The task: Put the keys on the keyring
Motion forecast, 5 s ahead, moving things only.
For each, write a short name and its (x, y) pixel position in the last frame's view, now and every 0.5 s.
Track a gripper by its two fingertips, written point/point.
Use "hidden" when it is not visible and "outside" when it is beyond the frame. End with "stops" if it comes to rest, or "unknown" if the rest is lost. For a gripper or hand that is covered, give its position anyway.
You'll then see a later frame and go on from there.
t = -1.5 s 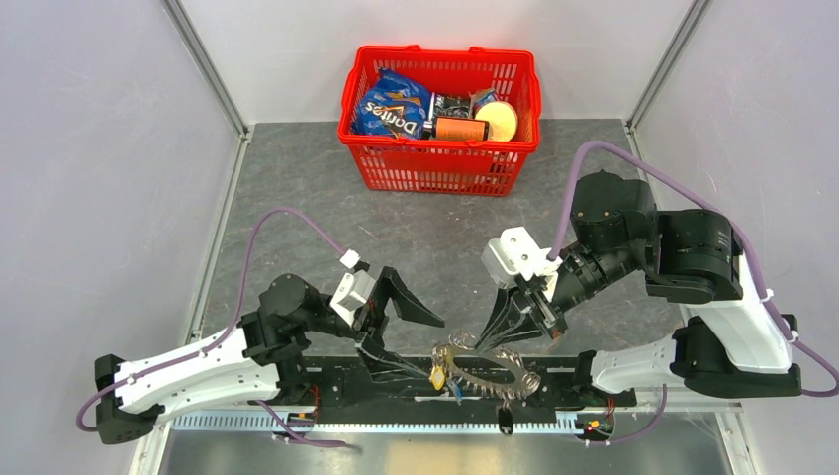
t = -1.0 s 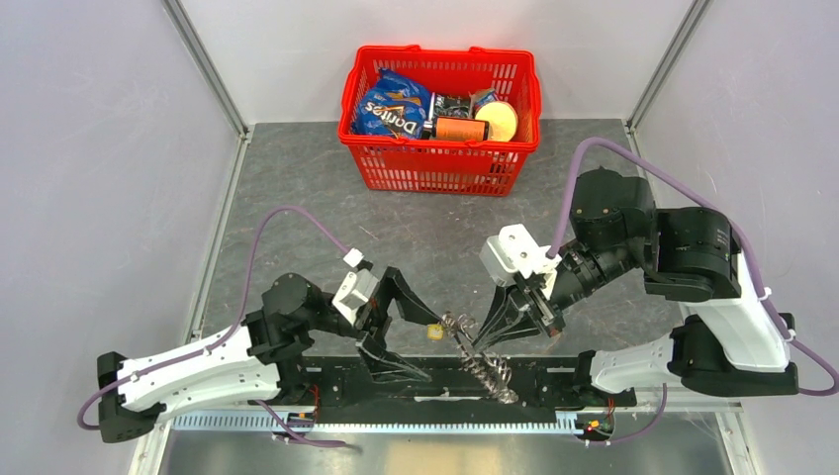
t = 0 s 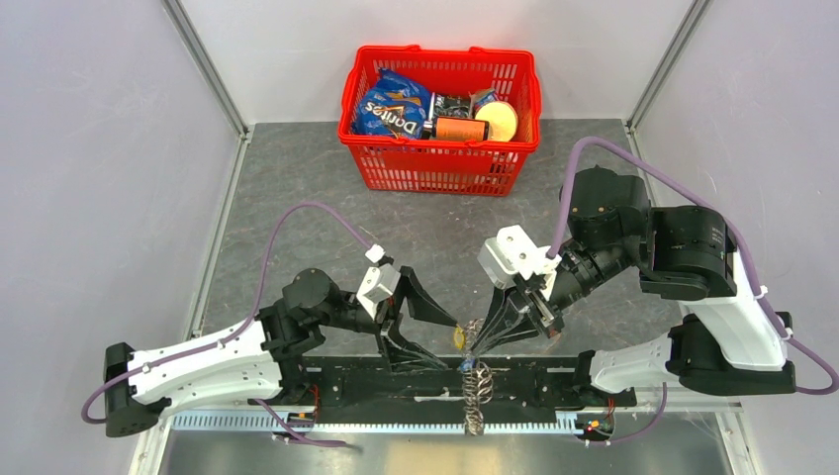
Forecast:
large metal keyring with tagged keys: (473, 377) (475, 373) (477, 370) (487, 373) (484, 371) (462, 367) (444, 368) (447, 349) (453, 319) (460, 302) (455, 313)
robot's left gripper: (457, 324)/(447, 363) (453, 319)/(446, 360) (449, 342)/(449, 342) (441, 350)/(441, 350) (437, 354)/(437, 354) (433, 357)/(433, 357) (432, 363)/(432, 363) (428, 370)/(428, 370) (446, 324)/(446, 324) (463, 293)/(463, 293) (456, 323)/(456, 323)
robot's right gripper: (473, 350)/(473, 350) (474, 350)/(474, 350) (472, 349)/(472, 349) (487, 359)/(487, 359) (499, 362)/(499, 362) (497, 359)/(496, 356) (497, 362)/(492, 339) (460, 351)/(454, 326) (456, 327)/(457, 304) (470, 302)/(478, 284) (483, 318)/(488, 300)

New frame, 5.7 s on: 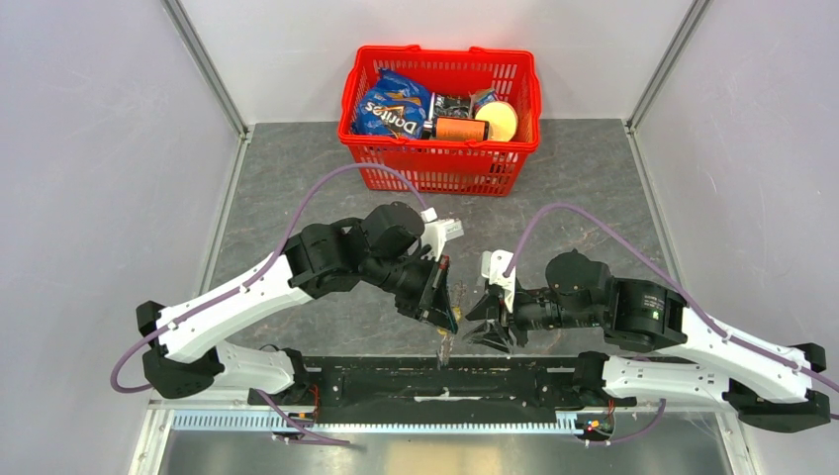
large metal keyring with tagged keys: (448, 328) (450, 327) (459, 333) (472, 343) (476, 339) (473, 325) (461, 322) (465, 313) (460, 318) (449, 322) (438, 327)
robot's right gripper: (464, 337)/(466, 318) (455, 318)/(456, 316) (469, 310)/(469, 310) (477, 318)/(477, 318) (484, 315)/(484, 315) (478, 312)/(478, 312) (469, 299)/(469, 299) (472, 283)/(472, 283) (474, 281)/(474, 281) (485, 274)/(485, 274) (470, 294)/(471, 281)

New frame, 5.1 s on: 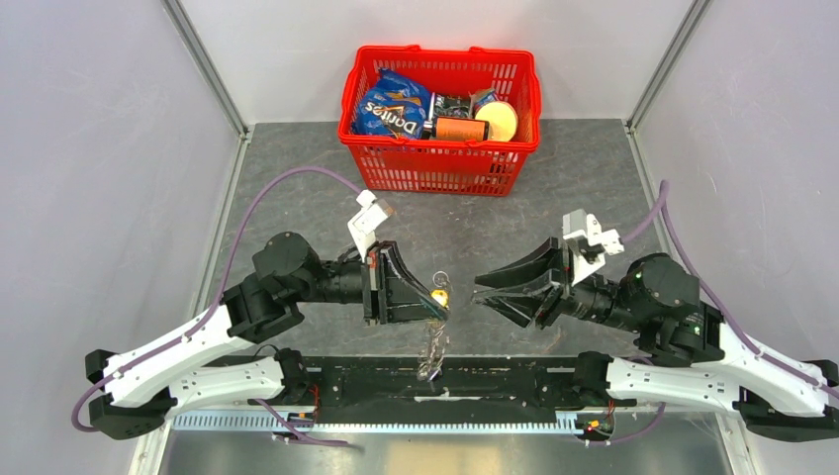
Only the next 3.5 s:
large metal keyring with tagged keys: (435, 328) (446, 306) (454, 284) (456, 274) (446, 278) (438, 279) stops
robot's left gripper: (448, 312)/(448, 312) (459, 291)/(459, 291) (462, 272)/(462, 272) (448, 254)/(448, 254) (439, 278)/(439, 278) (423, 292)/(425, 292) (414, 283)/(436, 286) (391, 245)/(415, 254)
robot's right gripper: (470, 291)/(472, 277) (484, 276)/(500, 262) (486, 287)/(511, 278) (493, 298)/(518, 292) (489, 301)/(520, 294) (485, 304)/(518, 297) (483, 292)/(520, 287) (471, 261)/(513, 250)

